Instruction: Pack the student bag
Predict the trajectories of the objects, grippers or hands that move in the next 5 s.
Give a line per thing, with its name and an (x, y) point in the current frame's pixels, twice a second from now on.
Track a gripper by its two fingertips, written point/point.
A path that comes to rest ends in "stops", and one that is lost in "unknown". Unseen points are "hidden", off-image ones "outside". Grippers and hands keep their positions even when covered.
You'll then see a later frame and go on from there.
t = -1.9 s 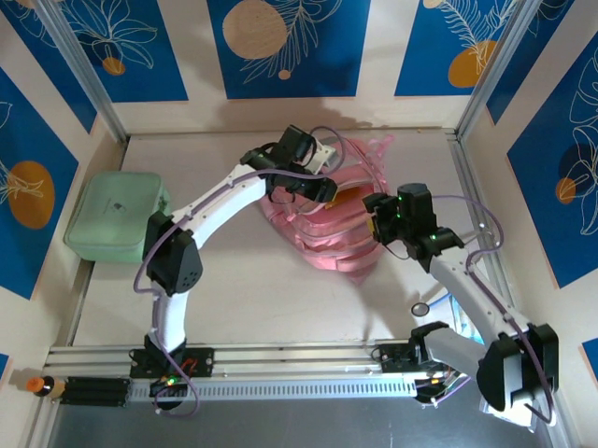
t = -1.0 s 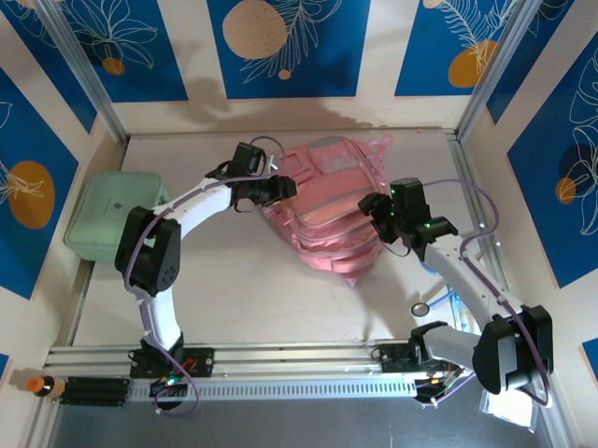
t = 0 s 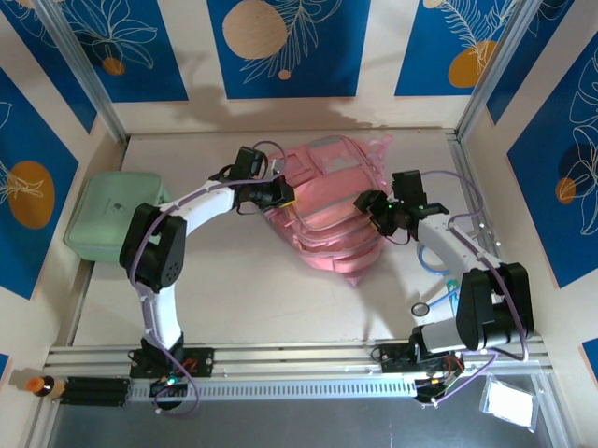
pink backpack: (326, 203) (322, 199) (323, 197) (323, 196) (322, 196) (322, 196) (318, 195) (313, 196) (307, 199) (301, 203) (301, 203)
robot's left gripper: (296, 200)/(296, 200) (289, 205)/(289, 204) (299, 202)/(299, 202) (301, 202)/(301, 201) (301, 202)/(302, 201) (302, 202)/(302, 202) (300, 204)/(300, 203) (295, 205)/(296, 204) (260, 210)/(264, 202) (262, 212)/(266, 206) (266, 210)/(266, 209)
robot's right gripper: (358, 206)/(371, 220) (353, 188)/(368, 201) (325, 212)/(341, 217) (311, 226)/(320, 230) (307, 222)/(312, 224) (306, 223)/(312, 225) (324, 231)/(324, 231) (338, 227)/(338, 227) (289, 224)/(289, 224) (275, 224)/(276, 224) (295, 225)/(295, 225)

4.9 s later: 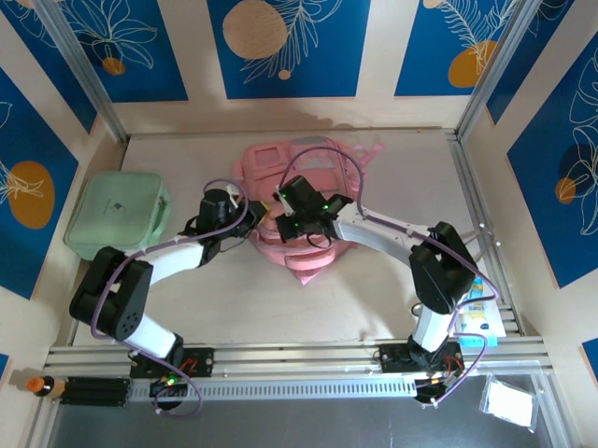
pink backpack: (301, 203) (301, 203) (300, 203) (295, 201) (287, 199) (283, 197) (279, 195) (281, 195) (283, 195) (284, 195) (303, 205)
robot's left gripper: (266, 209)/(266, 209) (266, 210)/(266, 209) (266, 210)/(267, 209) (259, 210)/(261, 208) (221, 213)/(231, 200) (249, 213)/(257, 203) (253, 209)/(260, 200) (258, 206)/(258, 205) (257, 205)/(258, 205) (258, 205)/(259, 204) (223, 204)/(242, 191)
robot's right gripper: (285, 226)/(285, 226) (317, 219)/(321, 219) (320, 219)/(321, 219) (332, 218)/(332, 218) (287, 220)/(287, 220) (274, 222)/(274, 222) (274, 223)/(274, 223) (290, 224)/(290, 224) (303, 212)/(303, 212) (304, 211)/(305, 211) (344, 202)/(350, 202)

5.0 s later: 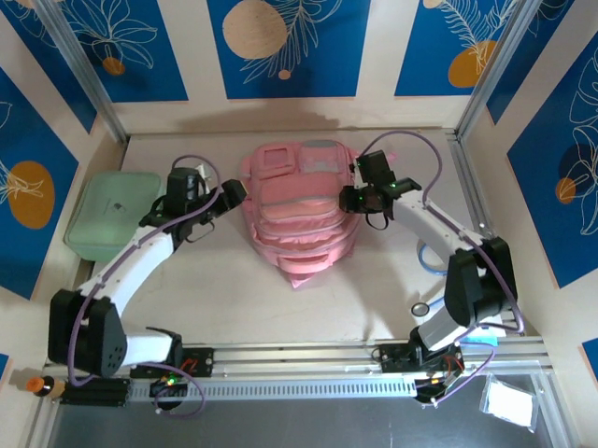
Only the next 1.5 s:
robot's left gripper: (222, 203)/(242, 191) (172, 203)/(204, 191) (156, 229)/(191, 222) (176, 219)/(210, 221)
robot's right gripper: (344, 202)/(351, 202) (381, 163)/(418, 171) (408, 211)/(441, 222) (389, 207)/(421, 211)

